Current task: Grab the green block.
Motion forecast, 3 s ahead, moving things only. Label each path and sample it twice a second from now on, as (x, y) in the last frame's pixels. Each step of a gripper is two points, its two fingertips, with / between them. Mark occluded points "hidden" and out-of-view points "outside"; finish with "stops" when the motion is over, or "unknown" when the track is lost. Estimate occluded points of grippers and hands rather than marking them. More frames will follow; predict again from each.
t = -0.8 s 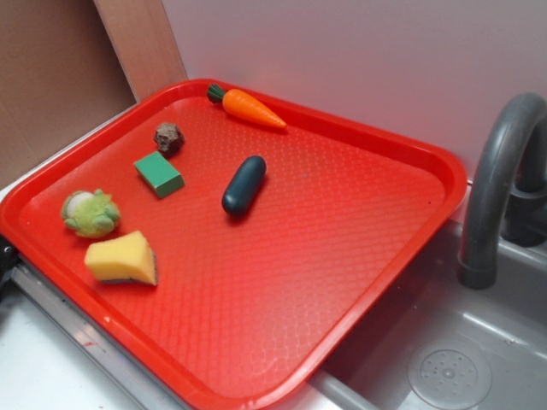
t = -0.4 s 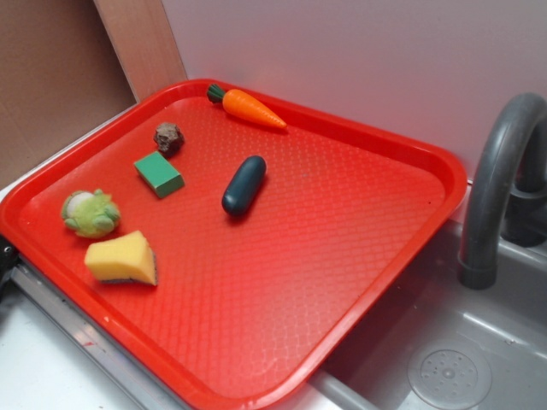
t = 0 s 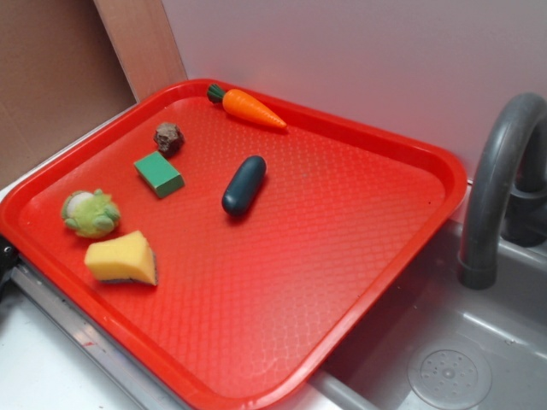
green block: (159, 174) (159, 174) (159, 174) (159, 174) (159, 174) (145, 159) (131, 144)
robot's right gripper: outside outside outside/(60, 53) (96, 125)/(154, 104) (121, 172)/(179, 155) (127, 187)/(171, 174) (122, 171)/(164, 161)

